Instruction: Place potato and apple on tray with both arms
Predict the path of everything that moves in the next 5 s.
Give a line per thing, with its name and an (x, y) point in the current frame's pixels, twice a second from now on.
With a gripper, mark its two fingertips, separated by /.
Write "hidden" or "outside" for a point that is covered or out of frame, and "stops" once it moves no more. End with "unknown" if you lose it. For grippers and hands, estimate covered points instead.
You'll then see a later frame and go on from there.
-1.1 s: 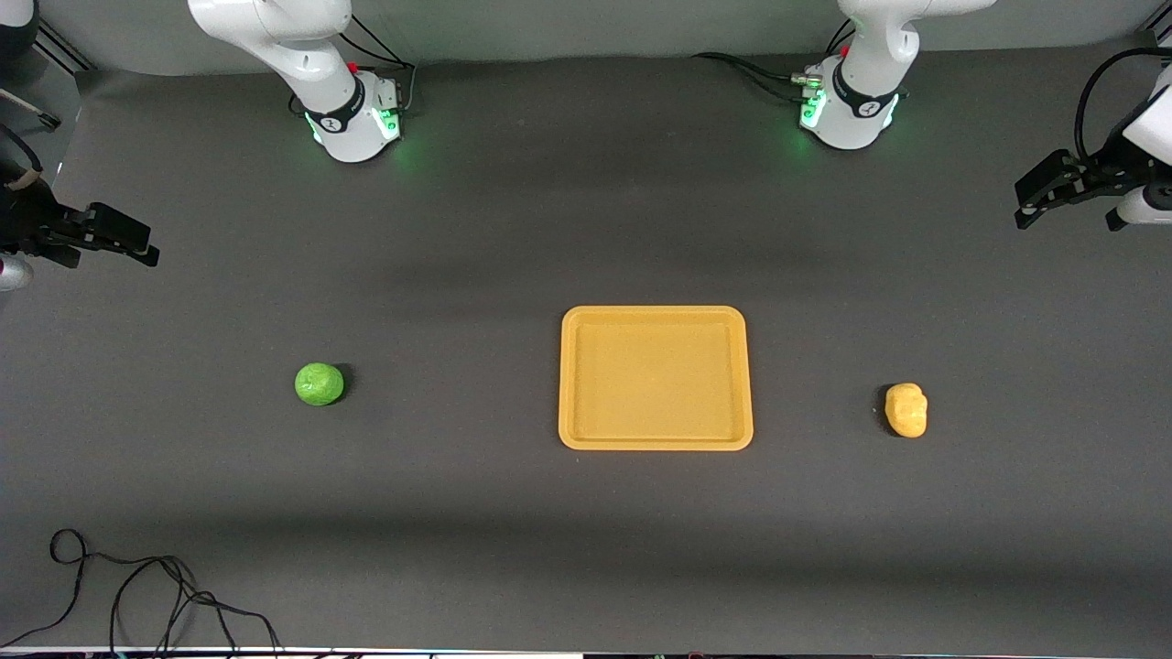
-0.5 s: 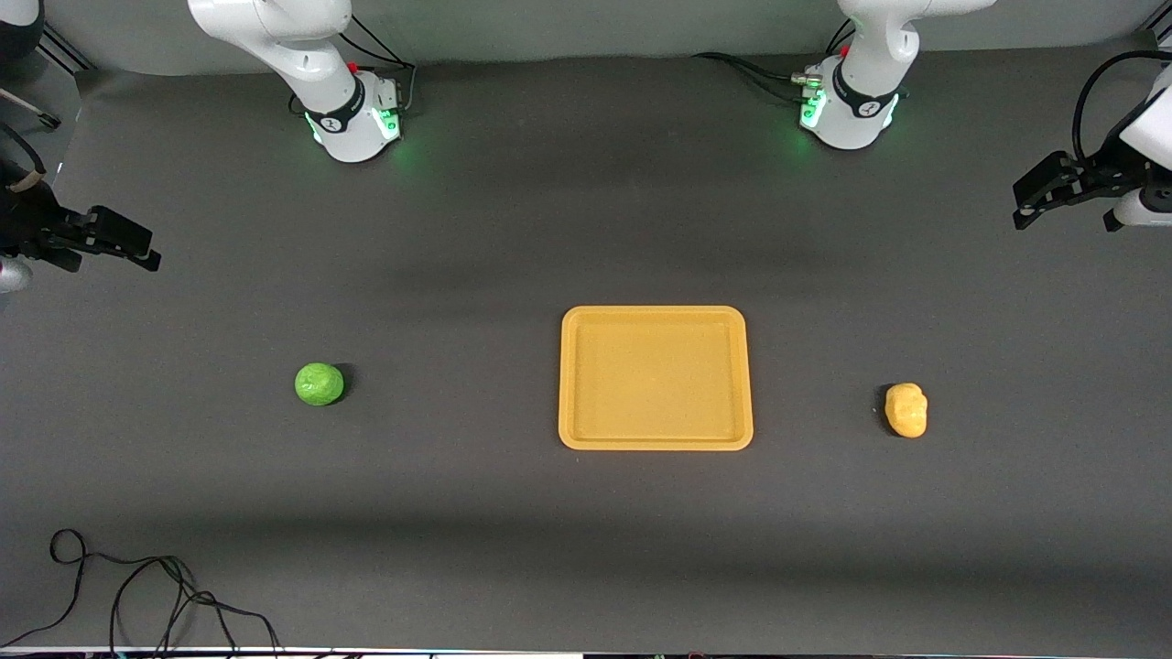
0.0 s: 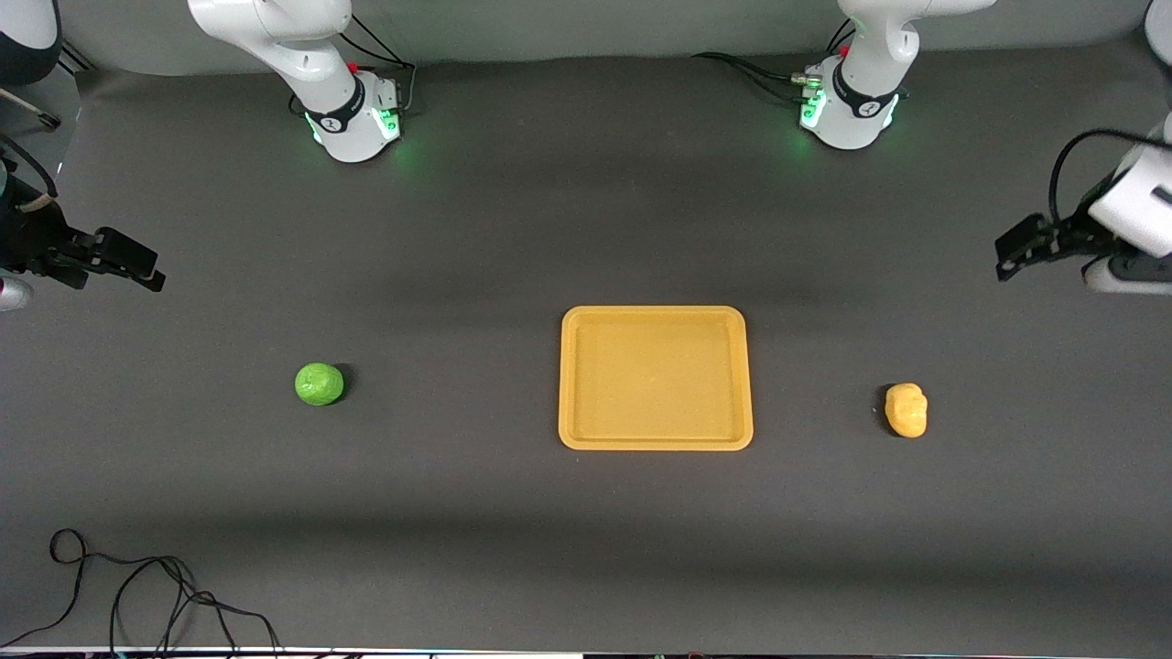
green apple: (319, 383) (319, 383) (319, 383) (319, 383) (319, 383) (322, 384) (308, 381) (302, 362) (335, 364) (340, 366) (366, 359)
yellow potato: (905, 408) (905, 408) (905, 408) (906, 409) (908, 410) (891, 376) (739, 358) (715, 371) stops
robot's left gripper: (1003, 276)/(1082, 279) (952, 372)/(1018, 376) (921, 405)/(979, 408) (884, 413)/(935, 417) (895, 417)/(926, 419) (878, 384)/(914, 384) (730, 364)/(762, 361) (707, 375)/(737, 371) (696, 378)/(739, 373) (744, 375)/(801, 369) (913, 318)/(983, 318)
robot's right gripper: (89, 283)/(159, 285) (111, 298)/(179, 299) (188, 339)/(246, 340) (266, 357)/(315, 357) (294, 379)/(340, 378) (302, 385)/(344, 384) (292, 384)/(329, 383) (283, 361)/(326, 360) (318, 364)/(360, 365) (321, 366)/(364, 367) (349, 359)/(392, 361)

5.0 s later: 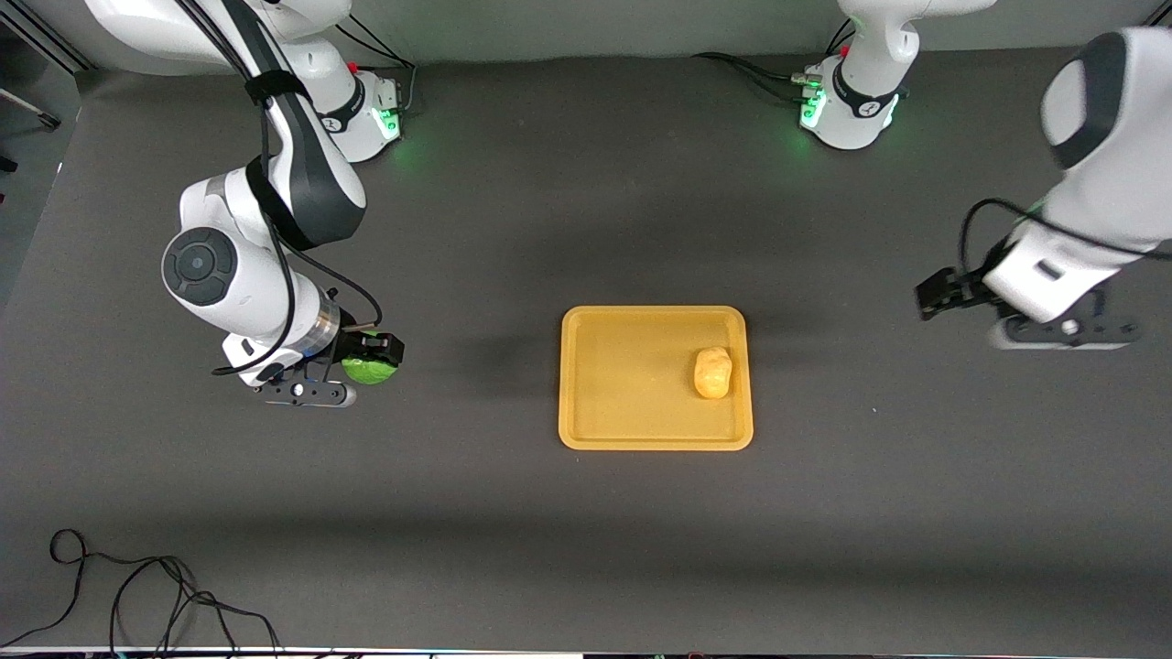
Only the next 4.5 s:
green apple: (368, 359) (459, 355) (550, 350) (602, 362) (633, 370) stops
robot's left gripper: (924, 314)/(995, 314) (1005, 274)/(1083, 275) (1014, 257)/(1095, 257) stops
robot's right gripper: (350, 359)/(392, 361) (382, 351)/(425, 354) (518, 344)/(560, 353) (595, 377)/(632, 386) (612, 366)/(649, 375) (600, 370)/(646, 381) (521, 377)/(576, 388) (372, 355)/(432, 366) (240, 310)/(304, 322) (134, 278)/(202, 287)

